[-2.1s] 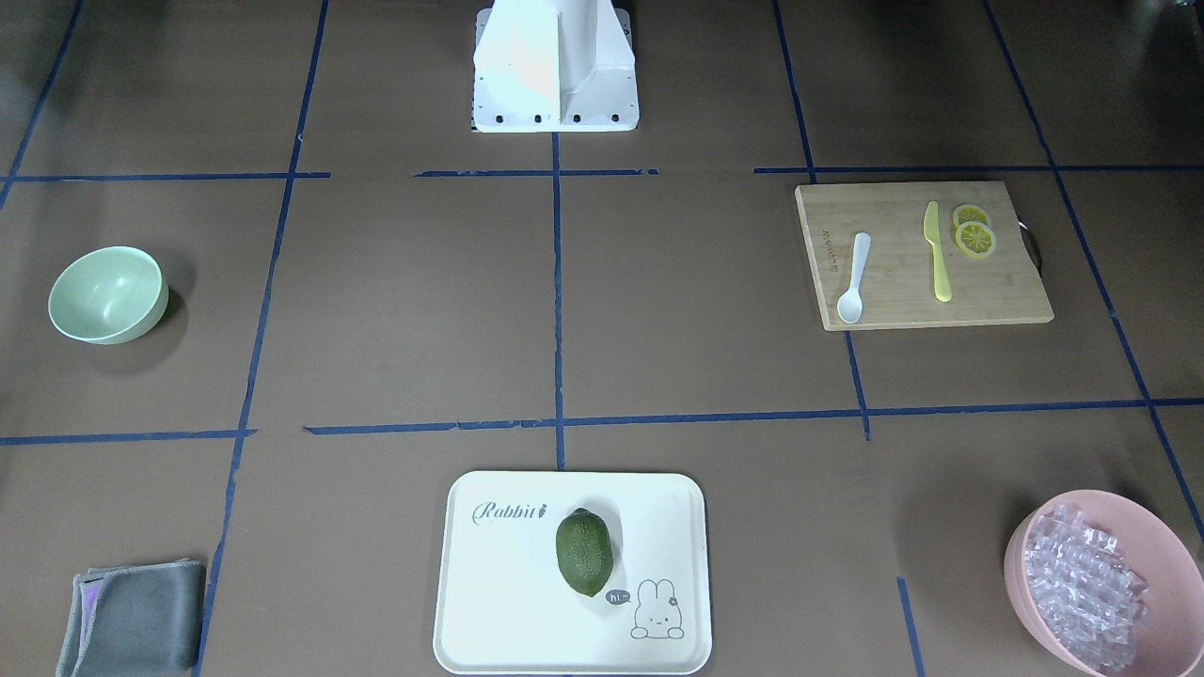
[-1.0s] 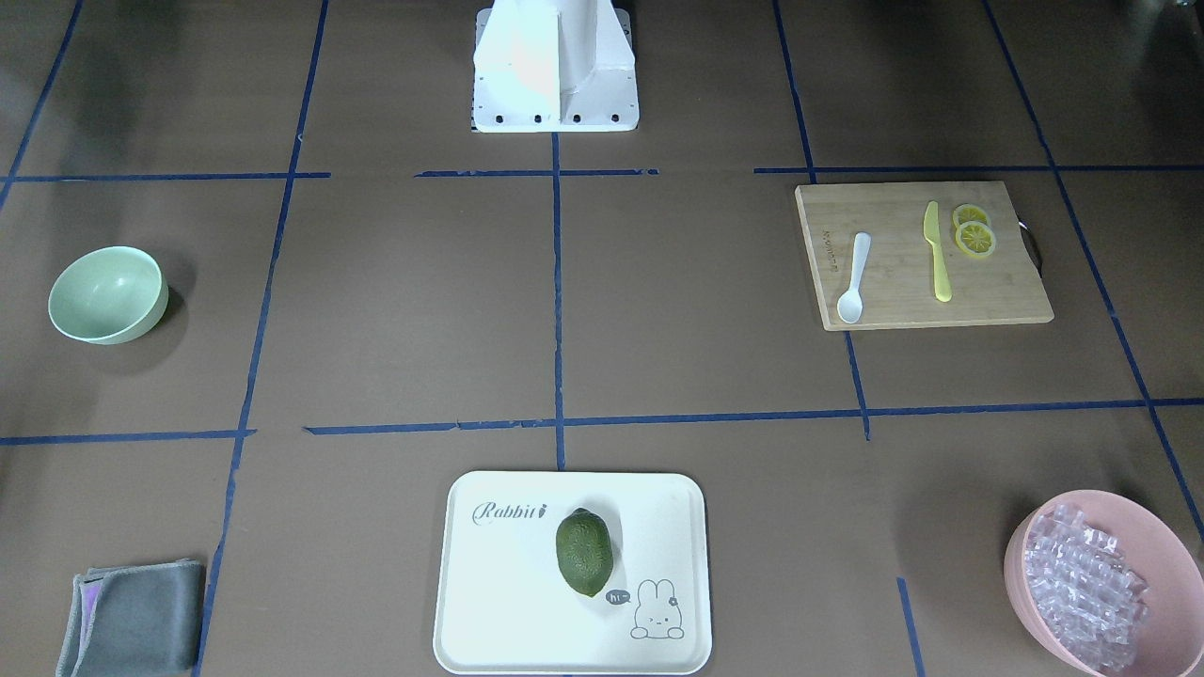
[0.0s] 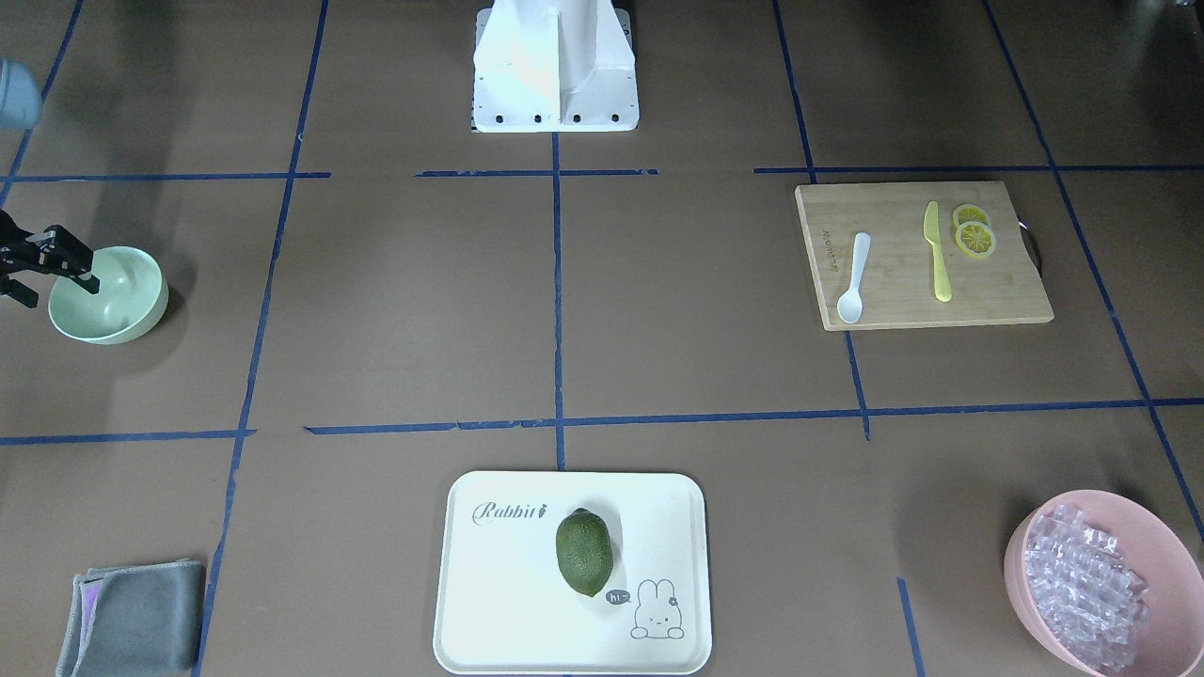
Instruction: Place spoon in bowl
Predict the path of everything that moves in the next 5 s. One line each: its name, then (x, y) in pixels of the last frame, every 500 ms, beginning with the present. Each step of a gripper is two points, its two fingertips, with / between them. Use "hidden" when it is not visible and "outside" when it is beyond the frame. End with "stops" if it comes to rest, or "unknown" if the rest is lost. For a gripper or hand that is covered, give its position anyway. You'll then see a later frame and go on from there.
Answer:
mint green bowl: (107, 295) (127, 293) (148, 291) (227, 287) (372, 281) (517, 275) (564, 276) stops
robot's left gripper: outside outside outside outside outside outside outside outside outside outside/(1190, 248) outside/(1158, 261)
robot's right gripper: (96, 284)/(32, 298) (80, 286)/(58, 291) (80, 289)/(77, 290) (162, 306)/(159, 307) (352, 300)/(349, 300) (502, 270)/(499, 270) (522, 272)/(519, 272) (531, 280)/(501, 277) (444, 298)/(368, 294) (193, 326)/(99, 339) outside

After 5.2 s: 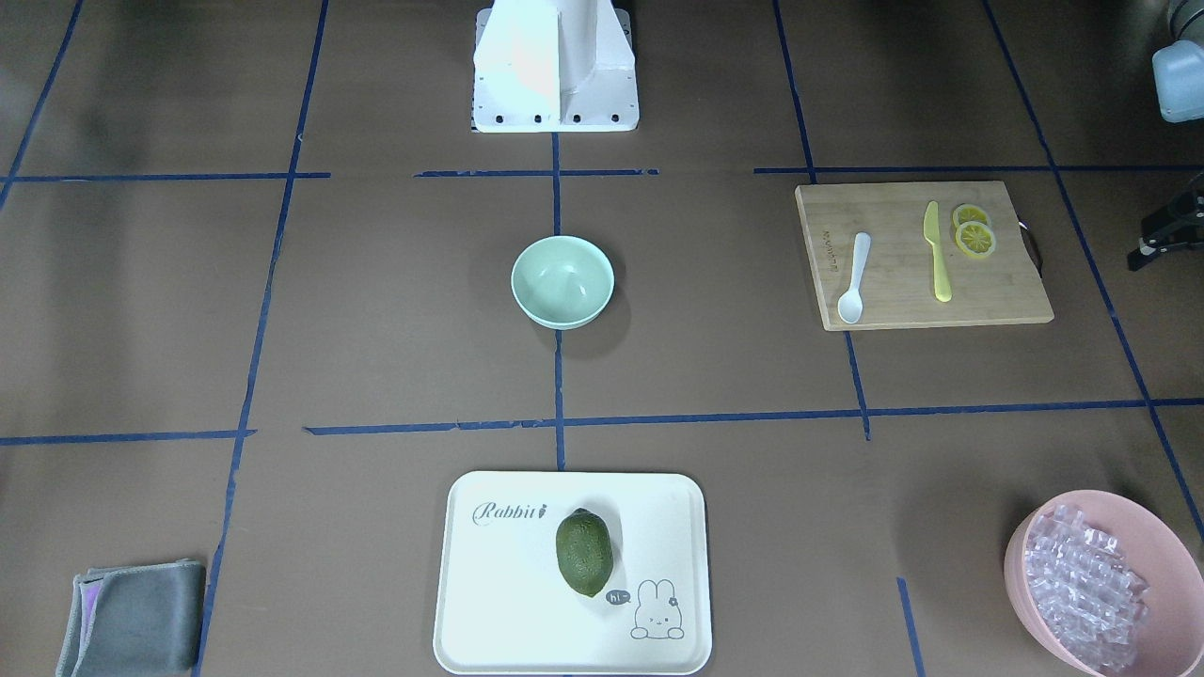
white plastic spoon: (854, 280) (854, 280) (854, 280) (854, 280) (854, 280) (854, 280) (853, 280) (850, 280) (827, 279) (741, 277) (646, 276)
robot's left gripper: outside/(1134, 265) (1091, 282)/(1022, 263) (954, 279)/(888, 264) (909, 286)/(848, 270) (895, 287)/(839, 272) (881, 285)/(829, 269) (864, 282)/(839, 275) (856, 279)/(846, 276) (838, 278)/(827, 274) (734, 276)/(724, 271) (595, 270)/(584, 266)

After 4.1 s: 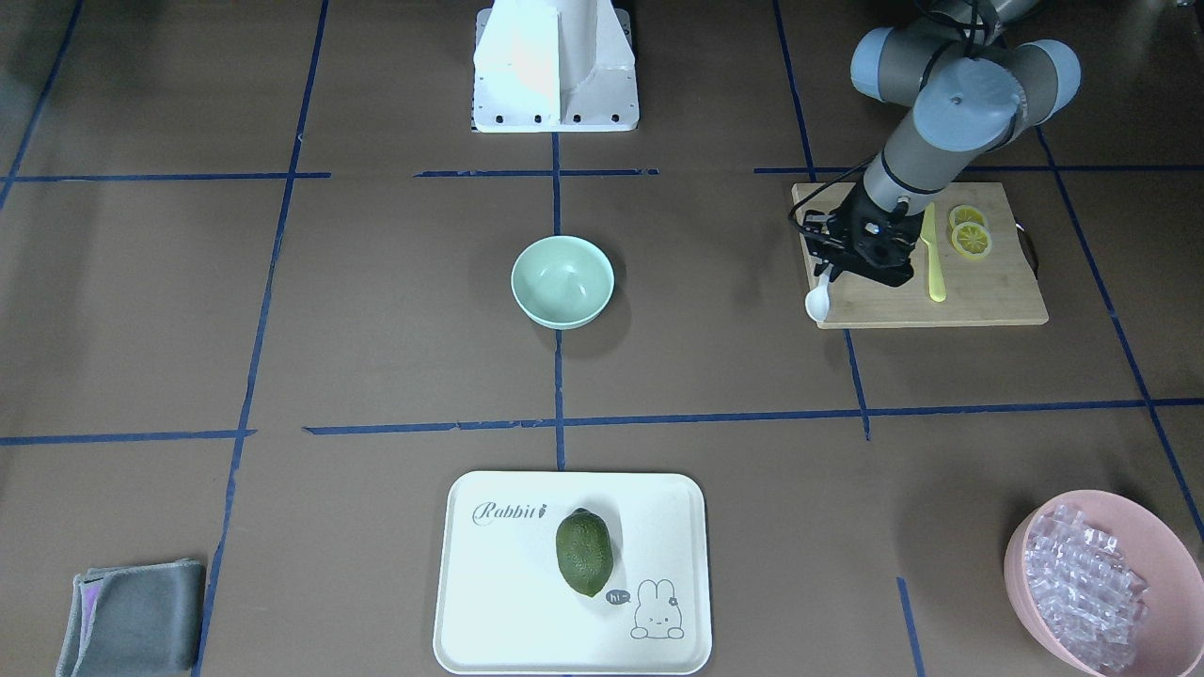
white plastic spoon: (824, 278) (729, 277) (633, 276) (559, 277) (562, 275) stops
robot's left gripper: (829, 278)/(819, 275) (716, 275)/(705, 270) (587, 268)/(576, 264) (570, 257)/(554, 250) (607, 265)/(548, 244) (770, 294)/(705, 269) (1061, 301)/(989, 277) outside/(1196, 222) outside stops

